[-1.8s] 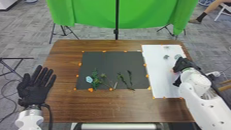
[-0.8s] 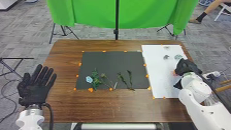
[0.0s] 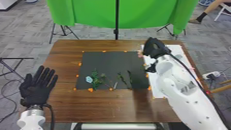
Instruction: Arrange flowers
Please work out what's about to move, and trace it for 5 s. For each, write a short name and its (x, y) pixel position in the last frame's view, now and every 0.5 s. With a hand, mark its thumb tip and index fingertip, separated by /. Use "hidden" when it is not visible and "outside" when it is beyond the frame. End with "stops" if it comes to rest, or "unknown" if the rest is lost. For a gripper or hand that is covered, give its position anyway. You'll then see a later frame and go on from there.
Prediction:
peach flower: (141, 54) (108, 51) (99, 61) (97, 66) (97, 66) (95, 69) stops
right hand: (145, 55)/(143, 53) (112, 52)/(110, 49) (103, 62)/(100, 59) (100, 66)/(98, 63) (100, 67)/(98, 64) (100, 69)/(97, 65) (100, 69)/(95, 64) (115, 53)/(108, 52) (169, 58)/(161, 53) (189, 66)/(184, 62) (189, 70)/(185, 67)

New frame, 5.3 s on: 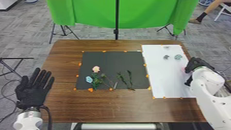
pink flower: (187, 69) (181, 68) (151, 56) (108, 60) (94, 70) (95, 74) (97, 75) stops
left hand: (48, 85)/(53, 77) (49, 86)/(53, 78) (50, 86)/(55, 78) (53, 86)/(58, 78) (55, 85)/(60, 77) (57, 84)/(62, 77) (57, 84)/(62, 76) (57, 85)/(62, 77) (56, 85)/(61, 77) (55, 86)/(60, 78) (52, 86)/(57, 78)
right hand: (188, 72)/(186, 70) (184, 69)/(182, 67) (155, 58)/(153, 55) (113, 61)/(111, 58) (99, 72)/(96, 68) (99, 76)/(97, 73) (100, 77)/(98, 73) (102, 75)/(99, 70) (103, 74)/(99, 67) (110, 70)/(107, 62) (143, 58)/(142, 50)

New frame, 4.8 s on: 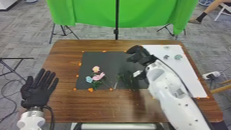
small grey-blue flower: (166, 57) (166, 57) hidden hidden hidden hidden hidden hidden hidden (112, 77) (112, 77)
right hand: (127, 60)/(126, 52) (166, 56)/(165, 47) (163, 58)/(161, 51) (165, 60)/(164, 54) (164, 61)/(163, 58) (151, 64)/(149, 62) (116, 70)/(114, 68) (112, 75)/(110, 72) (112, 78)/(110, 74) (117, 76)/(115, 70) (139, 66)/(137, 57)

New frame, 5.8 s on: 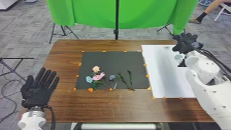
teal flower: (178, 57) hidden hidden hidden hidden (133, 60) (126, 72) stops
right hand: (173, 50)/(173, 38) (176, 57)/(176, 47) (175, 61)/(174, 53) (172, 63)/(171, 57) (164, 63)/(162, 60) (134, 61)/(131, 58) (126, 72)/(124, 69) (125, 74)/(122, 70) (125, 73)/(121, 68) stops

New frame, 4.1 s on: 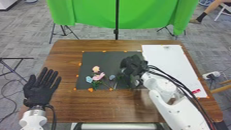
left hand: (54, 85)/(60, 77) (54, 85)/(60, 77) (54, 85)/(60, 77) (55, 85)/(60, 77) (55, 85)/(60, 77) (57, 84)/(62, 76) (59, 83)/(65, 75) (62, 81)/(67, 73) (64, 78)/(70, 70) (66, 76)/(72, 68) (66, 76)/(72, 68)
right hand: (125, 73)/(121, 67) (125, 73)/(120, 67) (126, 74)/(120, 66) (129, 71)/(124, 62) (135, 63)/(132, 52) (143, 56)/(142, 45) (155, 51)/(154, 42) (166, 47)/(166, 39) (168, 50)/(166, 45) (167, 52)/(164, 49) (167, 49)/(167, 41)

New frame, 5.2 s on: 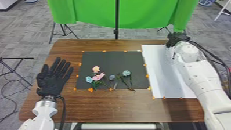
white flower: (166, 47) (166, 47) (166, 52) (166, 55) (161, 60) (143, 75) (136, 77) stops
left hand: (66, 76)/(72, 68) (67, 75)/(73, 67) (67, 75)/(73, 66) (67, 75)/(74, 66) (64, 76)/(70, 68) (59, 80)/(65, 72) (59, 80)/(65, 72) (57, 80)/(62, 72) (55, 79)/(60, 71) (50, 73)/(55, 64) (45, 73)/(49, 64)
right hand: (167, 47)/(169, 36) (166, 52)/(163, 43) (167, 53)/(165, 50) (167, 56)/(165, 53) (162, 60)/(160, 58) (144, 76)/(141, 73) (138, 77)/(135, 74) (140, 73)/(139, 67) (148, 66)/(147, 58) (171, 53)/(172, 43) (176, 55)/(180, 46)

